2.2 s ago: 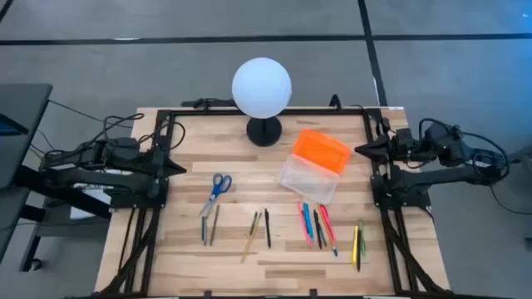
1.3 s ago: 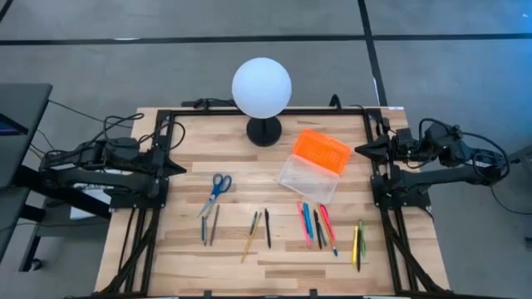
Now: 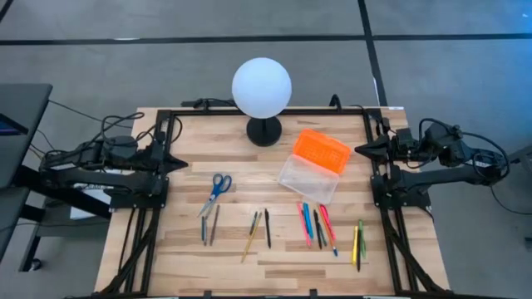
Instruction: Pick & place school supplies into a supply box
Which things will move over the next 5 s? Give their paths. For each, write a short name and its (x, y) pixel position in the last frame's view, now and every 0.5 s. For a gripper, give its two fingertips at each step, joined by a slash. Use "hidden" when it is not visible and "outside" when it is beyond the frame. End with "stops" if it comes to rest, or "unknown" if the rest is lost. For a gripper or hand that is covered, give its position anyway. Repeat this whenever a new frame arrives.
robot's left gripper: (190, 165)/(190, 165) (190, 169)/(190, 169) (198, 149)/(198, 149) (205, 158)/(205, 158) (212, 166)/(212, 166) (225, 174)/(225, 174) (227, 172)/(227, 172) (222, 190)/(222, 190) (218, 189)/(218, 189) (218, 178)/(218, 178) (220, 175)/(220, 175)
robot's right gripper: (353, 150)/(353, 150) (355, 147)/(355, 147) (362, 140)/(362, 140) (352, 133)/(352, 133) (322, 149)/(322, 149) (306, 167)/(306, 167) (298, 175)/(298, 175) (302, 181)/(302, 181) (335, 192)/(335, 192) (356, 224)/(356, 224) (363, 239)/(363, 239)

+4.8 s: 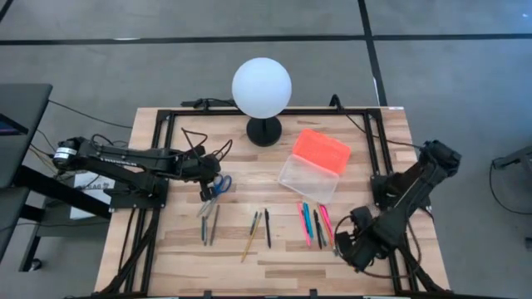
yellow pencil: hidden hidden (355, 246) (352, 246) (337, 247) stops
robot's right gripper: (363, 238)/(363, 238) (362, 245)/(365, 244) (356, 259)/(362, 257) (351, 259)/(357, 257) (348, 262)/(348, 261) (345, 258)/(346, 258) (342, 246)/(342, 246) (328, 195)/(328, 195) (312, 170)/(312, 170) (313, 177)/(314, 176) (312, 178)/(316, 174)

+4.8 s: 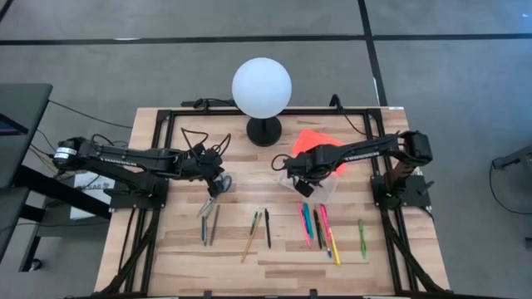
blue-handled scissors: (217, 191) (217, 191) (217, 191) (217, 193) (216, 194) (215, 190) (219, 189) (234, 180) (260, 171) (293, 173) (307, 176)
robot's left gripper: (225, 170)/(225, 170) (211, 175)/(212, 177) (219, 177)/(224, 182) (218, 184)/(224, 188) (220, 182)/(224, 188) (223, 183)/(224, 187) (229, 184)/(230, 188) (245, 179)/(245, 183) (274, 166)/(274, 171) (307, 172)/(307, 176) (322, 176)/(321, 181)
robot's right gripper: (313, 176)/(315, 174) (310, 180)/(315, 175) (329, 189)/(334, 184) (338, 194)/(343, 189) (338, 194)/(343, 189) (337, 194)/(342, 190) (337, 194)/(342, 190) (338, 194)/(342, 189) (337, 193)/(342, 189) (336, 196)/(341, 192) (339, 204)/(343, 198)

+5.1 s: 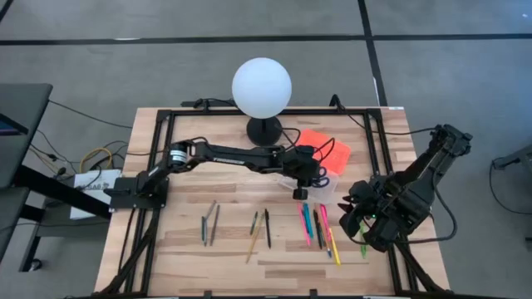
blue-handled scissors: (308, 177) (309, 182) (309, 188) stops
robot's left gripper: (320, 176)/(320, 180) (318, 174)/(317, 182) (307, 176)/(306, 184) (277, 185)/(276, 192) (270, 179)/(269, 186) stops
robot's right gripper: (339, 205)/(343, 199) (339, 205)/(343, 200) (347, 210)/(352, 207) (354, 240)/(361, 238) (361, 249)/(368, 247) (361, 245)/(368, 244) (358, 242)/(364, 240) (359, 242)/(360, 242) (358, 244)/(359, 244) (359, 245)/(360, 245) (350, 224)/(351, 223)

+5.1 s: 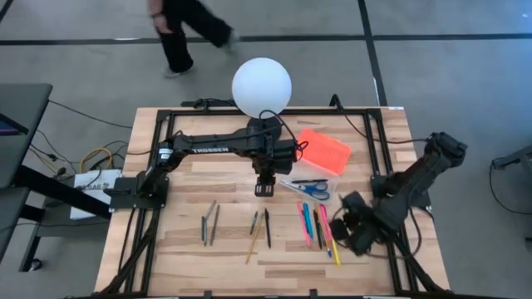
robot's left gripper: (271, 175)/(271, 183) (267, 181)/(267, 189) (254, 166)/(255, 173) (252, 163)/(254, 171) (250, 167)/(252, 174) (207, 183)/(213, 188) (205, 198)/(210, 202) (207, 201)/(213, 205) (210, 208)/(215, 213) (207, 208)/(211, 211) (208, 208)/(209, 209)
robot's right gripper: (345, 216)/(346, 215) (331, 182)/(332, 181) (320, 173)/(321, 172) (319, 176)/(320, 174) (318, 178)/(321, 172) (321, 174)/(323, 168) (324, 181)/(326, 173) stops

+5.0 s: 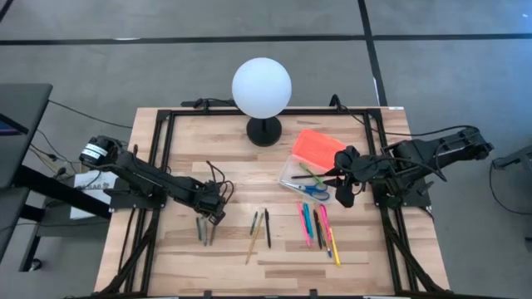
gray pen: hidden hidden hidden (280, 170) (296, 171) (296, 173) stops
robot's left gripper: (208, 208)/(209, 209) (210, 205)/(211, 206) (242, 181)/(242, 182) (281, 170)/(282, 171) (300, 171)/(300, 172) (298, 168)/(297, 172) (284, 168)/(284, 174) (268, 165)/(268, 170) (263, 168)/(262, 174) (262, 168)/(262, 174) (257, 171)/(257, 177)
robot's right gripper: (323, 183)/(325, 176) (323, 183)/(325, 176) (326, 192)/(327, 186) (330, 203)/(332, 197) (336, 222)/(339, 217) (338, 231)/(342, 226) (337, 239)/(343, 236) (332, 250)/(338, 248) (332, 248)/(339, 246) (335, 247)/(339, 246) (340, 248)/(340, 248)

